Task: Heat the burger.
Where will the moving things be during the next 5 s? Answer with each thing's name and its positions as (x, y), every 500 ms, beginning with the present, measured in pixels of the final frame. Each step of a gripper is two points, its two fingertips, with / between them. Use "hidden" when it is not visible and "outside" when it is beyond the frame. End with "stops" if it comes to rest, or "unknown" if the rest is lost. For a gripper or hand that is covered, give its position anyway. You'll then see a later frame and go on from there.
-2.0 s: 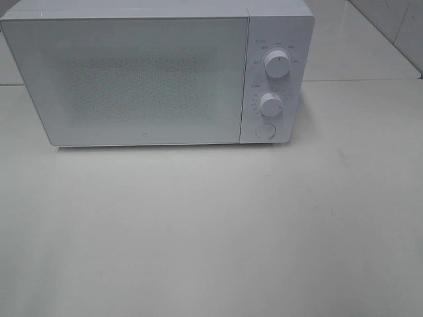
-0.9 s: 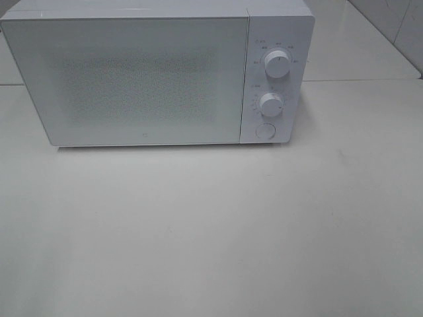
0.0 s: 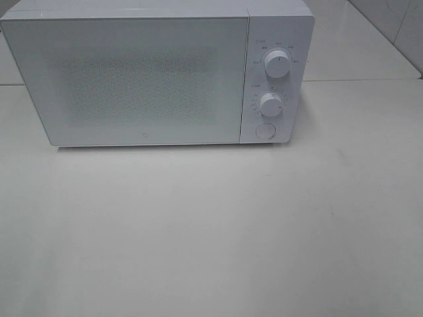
black robot gripper: outside outside outside (393, 70)/(398, 68) (349, 99)/(355, 97) (302, 121)/(307, 120) (292, 125)/(296, 125) (291, 124)/(295, 127) (288, 129)/(288, 133) (282, 137)/(282, 142) (275, 135)/(275, 139)

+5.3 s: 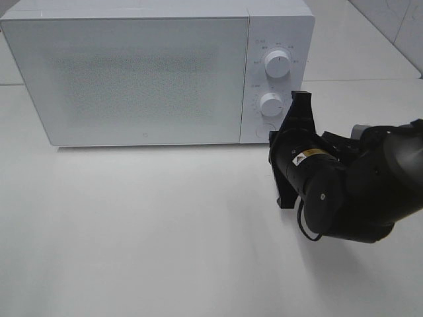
white microwave door: (134, 81) (134, 81) (134, 81) (134, 81) (134, 81) (134, 81) (124, 110) (80, 144) (52, 159) stops
black robot gripper: (272, 133)/(272, 137) (267, 131)/(267, 135) (265, 129)/(265, 133) (264, 128)/(264, 132) (264, 127)/(264, 131) (263, 126)/(263, 130) (263, 126)/(263, 130) (263, 126)/(263, 130) (264, 128)/(264, 132) (263, 136)/(263, 140) (258, 146)/(259, 151)

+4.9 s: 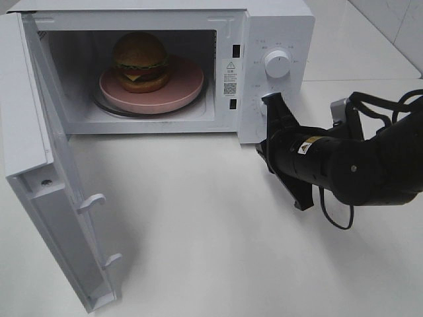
black robot gripper: (258, 145)/(259, 149) (256, 149)/(261, 156) (255, 154)/(262, 164) (252, 151)/(258, 166) (249, 144)/(251, 165) (246, 137)/(243, 164) (213, 124)/(210, 152) (179, 112)/(177, 140) (163, 105)/(161, 135) (160, 101)/(158, 131) (155, 104)/(153, 130)

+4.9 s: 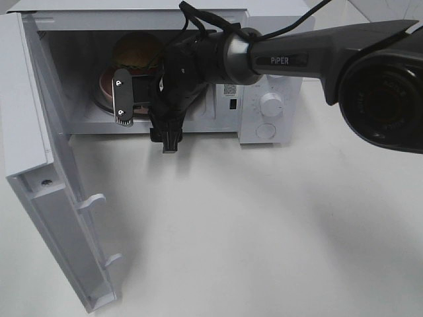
pink plate: (152, 85) (152, 87) (153, 91) (153, 99) (161, 109) (179, 113) (198, 118) (218, 124) (245, 134) (294, 140) (356, 133)
burger: (141, 63) (140, 65) (139, 68) (137, 77) (142, 85) (159, 87) (175, 89) (195, 91) (223, 97) (273, 101) (346, 95)
black robot gripper: (155, 103)/(153, 131) (156, 109)/(155, 125) (156, 114)/(156, 121) (160, 123)/(160, 130) (173, 137)/(175, 144) (197, 142)/(199, 150) (221, 148)/(223, 156) (245, 156)/(247, 165) (268, 176)/(271, 184) (310, 185)/(314, 194) (376, 170)/(377, 180)

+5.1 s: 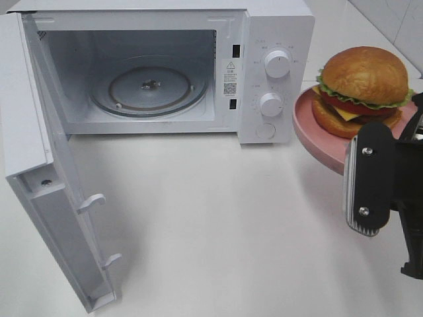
pink plate: (369, 131) (422, 137) hidden hidden hidden (422, 229) stops
burger: (362, 94) (422, 101) hidden hidden hidden hidden hidden hidden hidden hidden hidden
black robot gripper: (390, 166)/(391, 176) (422, 166)/(422, 175) (422, 185)/(422, 194) (422, 204)/(422, 213) (411, 216)/(409, 225) (405, 217)/(403, 226) (399, 219)/(397, 227) (389, 220)/(384, 231) (384, 210)/(354, 243) (376, 194)/(354, 228) (387, 191)/(388, 214)

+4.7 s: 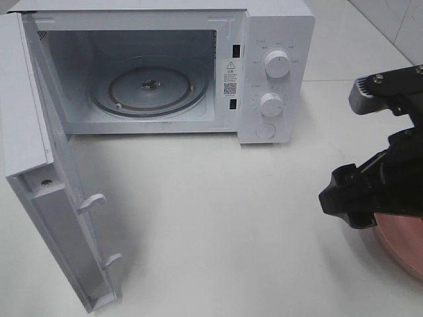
black robot gripper: (373, 188)/(354, 223) (397, 193)/(411, 208) outside outside outside outside outside outside outside outside outside

